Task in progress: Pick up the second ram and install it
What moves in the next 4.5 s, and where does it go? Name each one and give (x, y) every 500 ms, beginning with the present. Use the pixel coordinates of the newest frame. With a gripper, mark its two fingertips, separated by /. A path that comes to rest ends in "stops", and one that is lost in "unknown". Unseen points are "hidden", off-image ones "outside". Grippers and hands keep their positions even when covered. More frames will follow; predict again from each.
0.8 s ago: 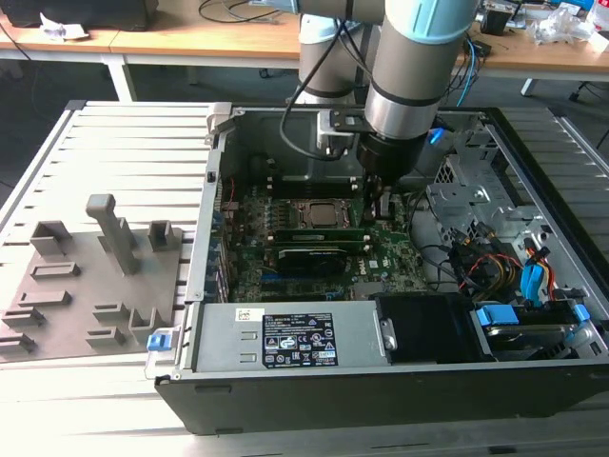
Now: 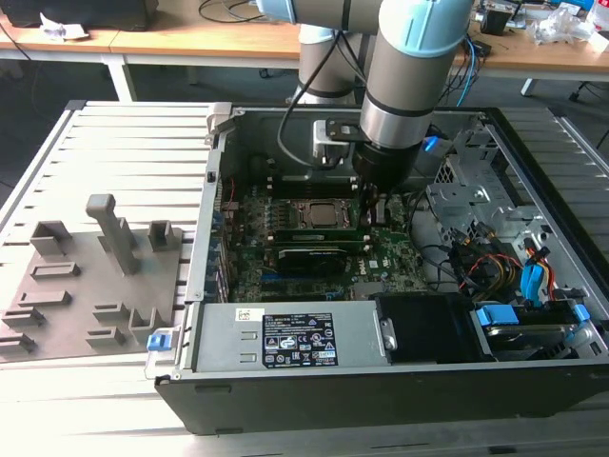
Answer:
black parallel gripper: (379, 225)/(366, 228) (375, 225)/(363, 228) (371, 226)/(359, 228) (350, 227)/(340, 229) (320, 228)/(313, 231) (305, 229)/(300, 232) (308, 224)/(302, 227) (316, 216)/(309, 221) (324, 209)/(316, 215) (332, 202)/(324, 208)

